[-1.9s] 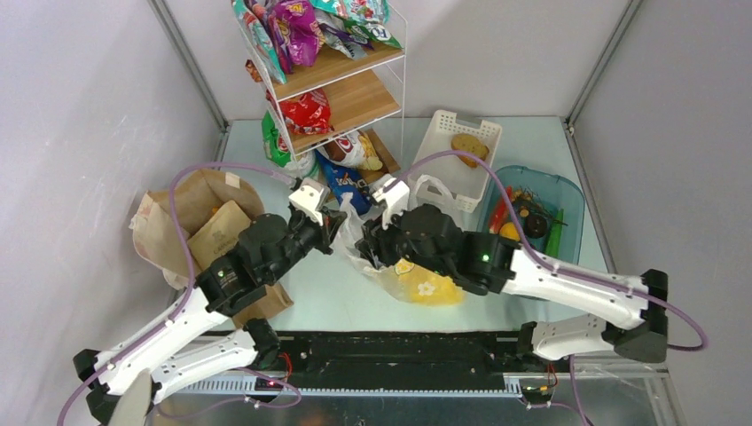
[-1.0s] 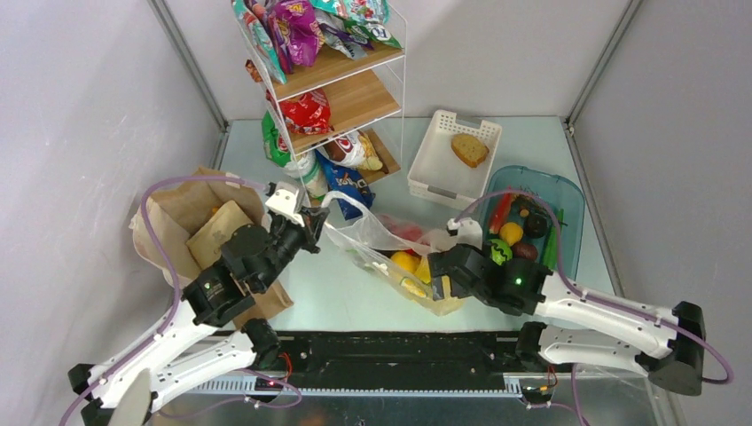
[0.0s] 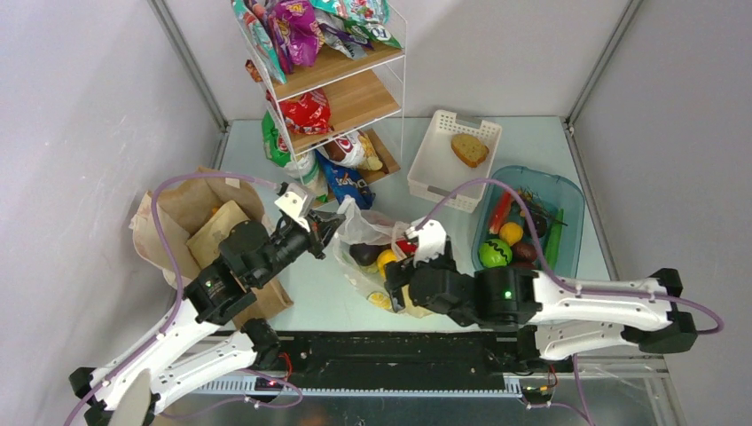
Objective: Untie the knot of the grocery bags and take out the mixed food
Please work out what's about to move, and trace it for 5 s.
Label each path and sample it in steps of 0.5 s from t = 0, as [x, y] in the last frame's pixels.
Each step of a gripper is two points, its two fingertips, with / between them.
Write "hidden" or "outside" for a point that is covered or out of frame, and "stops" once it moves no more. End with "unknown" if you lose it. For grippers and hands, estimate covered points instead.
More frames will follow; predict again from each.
translucent plastic grocery bag: [392, 260] [391, 261] [391, 261] [395, 261] [397, 265] [398, 268] [399, 270] [399, 271] [404, 271] [408, 269] [411, 268]
robot's left gripper: [344, 215]/[344, 215] [346, 216]/[346, 216] [342, 211]/[342, 211] [325, 202]/[325, 202] [330, 222]/[330, 222] [330, 225]/[330, 225] [332, 225]/[332, 225] [333, 226]/[333, 226] [332, 227]/[332, 227] [334, 228]/[334, 228] [338, 230]/[338, 230]
robot's right gripper: [387, 282]/[422, 265] [379, 251]/[407, 240] [385, 251]/[385, 251] [408, 348]/[408, 348] [414, 364]/[435, 341] [433, 366]/[457, 343] [419, 292]/[443, 278] [382, 274]/[406, 264] [418, 293]/[453, 285] [425, 292]/[460, 286] [434, 280]/[438, 279]

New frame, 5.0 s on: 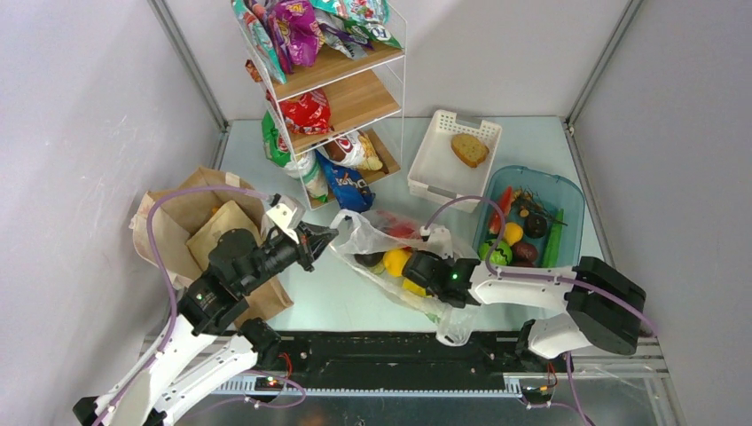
translucent plastic grocery bag: [411, 267] [405, 276] [406, 285] [407, 288] [407, 289] [407, 291] stops
yellow napa cabbage: [423, 272] [407, 273] [402, 291] [398, 296] [397, 290] [411, 257] [443, 204] [503, 187] [537, 213] [521, 209] [520, 208]
yellow pear: [397, 262] [398, 282] [395, 296] hidden hidden hidden [397, 300] stops
long red chili pepper: [397, 229] [388, 233] [394, 256] [404, 270] hidden hidden [410, 287] stops
red tomato: [404, 240] hidden hidden [416, 272] stops
robot's right gripper: [432, 280]/[441, 279] [418, 282]/[420, 281] [422, 311]/[423, 310] [411, 318]/[412, 317] [412, 312]/[413, 311] [407, 297]/[408, 295] [438, 228]/[439, 227] [500, 206]/[502, 206] [538, 221]/[539, 222] [521, 218]/[523, 218] [509, 207]/[538, 220]

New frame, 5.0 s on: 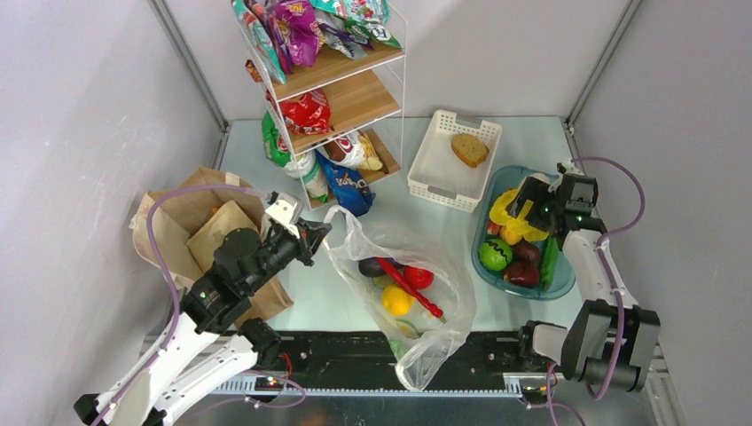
translucent plastic grocery bag: [409, 295] [409, 295] [408, 295] [409, 294] [413, 268] [415, 265] [417, 271] [416, 273] [414, 276] stops
yellow pear: [397, 300] [397, 300] [397, 300] [397, 300] [409, 286] [410, 285] hidden hidden hidden hidden [413, 261]
long red chili pepper: [410, 287] [410, 287] [410, 287] [410, 287] [404, 265] [414, 261] [420, 264] [421, 266] [422, 269] stops
red tomato: [418, 277] [418, 277] [418, 277] hidden [423, 258] hidden [430, 252] [431, 252] [432, 254] stops
robot's right gripper: [509, 208]/[538, 220] [517, 213]/[549, 228] [425, 250]/[444, 238] [379, 289]/[396, 273] [429, 233]/[464, 224] [402, 266]/[434, 248] [396, 295]/[424, 287] [395, 282]/[425, 277] [393, 276]/[419, 273] [385, 293]/[410, 280] [393, 273]/[419, 257]

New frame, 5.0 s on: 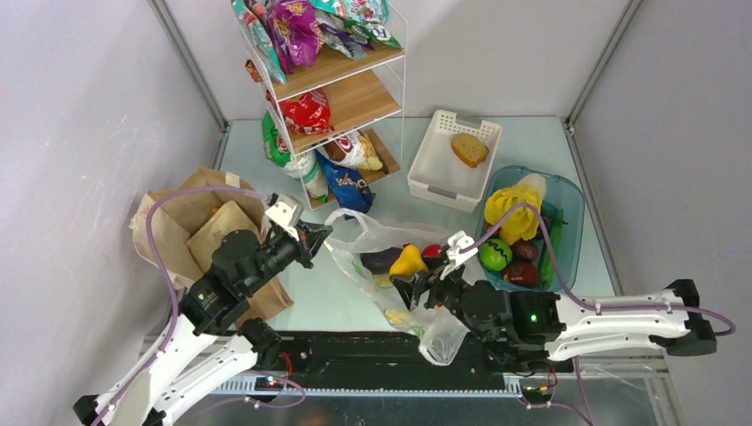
yellow pear: [408, 262] [460, 245] [512, 228] [564, 211] [560, 211] [556, 218] hidden [557, 222] stops
robot's right gripper: [393, 275]/[418, 259] [423, 248]/[452, 236] [512, 210]/[543, 218] [560, 195]/[582, 214] [558, 191]/[577, 210] [552, 188]/[575, 212] [535, 178]/[560, 195] [427, 237]/[443, 231] [392, 285]/[407, 273] [411, 288]/[431, 276] [427, 281]/[456, 268]

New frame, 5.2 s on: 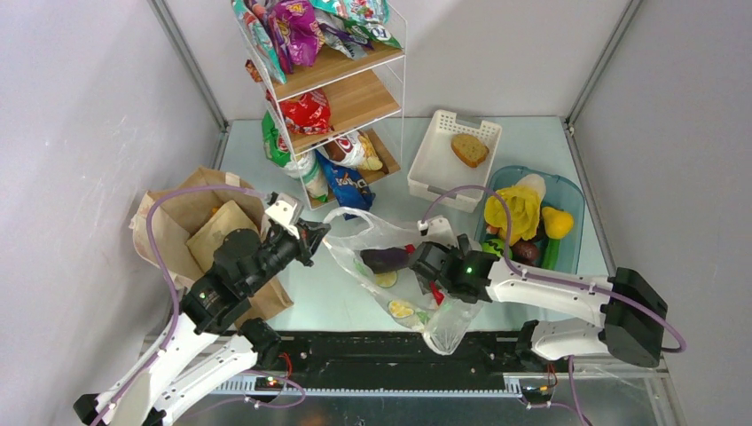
translucent plastic grocery bag: [414, 275] [412, 274] [412, 275] [412, 276] [411, 280] [401, 281] [398, 288] stops
long red chili pepper: [425, 275] [425, 273] [415, 276] [404, 276] [388, 269] [388, 262] [385, 250] [403, 226] [466, 192] [535, 215] [551, 223]
red tomato: hidden hidden hidden hidden [421, 284] [426, 287] [426, 296] [428, 302] stops
purple eggplant: [385, 260] [385, 260] [385, 260] [386, 263] [389, 276] [386, 280] stops
robot's left gripper: [329, 225]/[329, 225] [329, 225]/[329, 225] [329, 225]/[329, 225] [329, 225]/[329, 225] [328, 224]/[328, 224] [304, 214]/[304, 214] [317, 219]/[317, 219] stops
robot's right gripper: [429, 276]/[460, 265] [417, 276]/[447, 266] [427, 276]/[431, 275] [406, 287]/[408, 285] [402, 290]/[403, 288] [412, 307]/[413, 305] [400, 291]/[401, 288] [391, 243]/[394, 241] [475, 205]/[478, 205] [545, 221]/[548, 222] [546, 231]/[548, 232]

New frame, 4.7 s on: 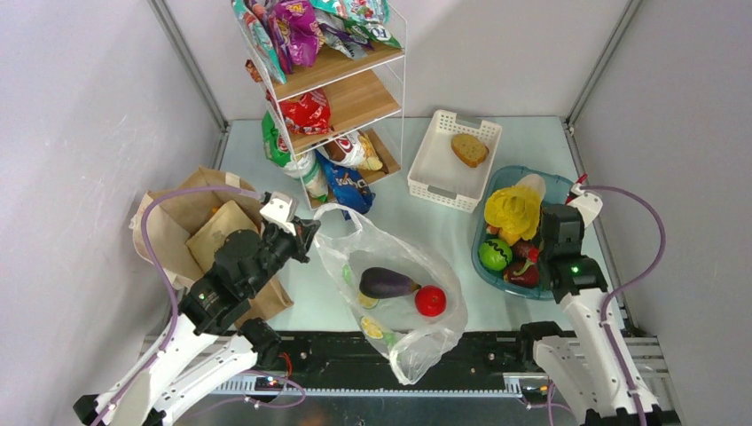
long red chili pepper: [556, 222] [546, 224] [538, 226] stops
red tomato: [430, 301] [430, 301] [430, 301] [430, 301] [430, 301] [430, 301] [429, 301] [427, 301] [424, 299] [416, 298] [402, 282]
robot's right gripper: [549, 231]/[552, 232] [537, 230]/[540, 232] [532, 222]/[559, 237] [493, 219]/[520, 225] [411, 268]/[424, 255] [377, 293]/[394, 279] [406, 302]/[436, 285] [421, 304]/[453, 291] [411, 301]/[441, 290] [404, 302]/[430, 292] [377, 297]/[400, 277]

